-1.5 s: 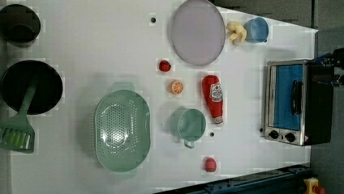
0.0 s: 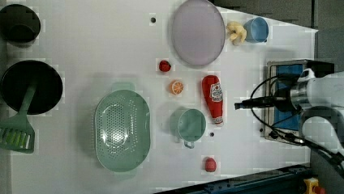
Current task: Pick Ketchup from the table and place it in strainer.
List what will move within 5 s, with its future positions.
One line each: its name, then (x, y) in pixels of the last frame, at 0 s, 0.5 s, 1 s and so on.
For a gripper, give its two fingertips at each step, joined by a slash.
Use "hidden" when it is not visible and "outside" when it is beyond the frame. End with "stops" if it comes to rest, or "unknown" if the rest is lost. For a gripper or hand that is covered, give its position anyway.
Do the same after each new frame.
red ketchup bottle: (213, 98) (213, 98) (213, 98) (218, 97) (229, 94) (242, 92) (246, 98) (198, 113) (161, 119) (136, 125) (121, 130)
robot gripper: (236, 106)/(258, 105) (224, 107)/(244, 106) (212, 108)/(231, 107) (210, 107)/(228, 106) (221, 104)/(239, 103) (234, 102)/(253, 101) (237, 109)/(260, 109) (189, 125)/(212, 124) (150, 130)/(173, 129) (127, 132)/(148, 132) (128, 130)/(148, 130)

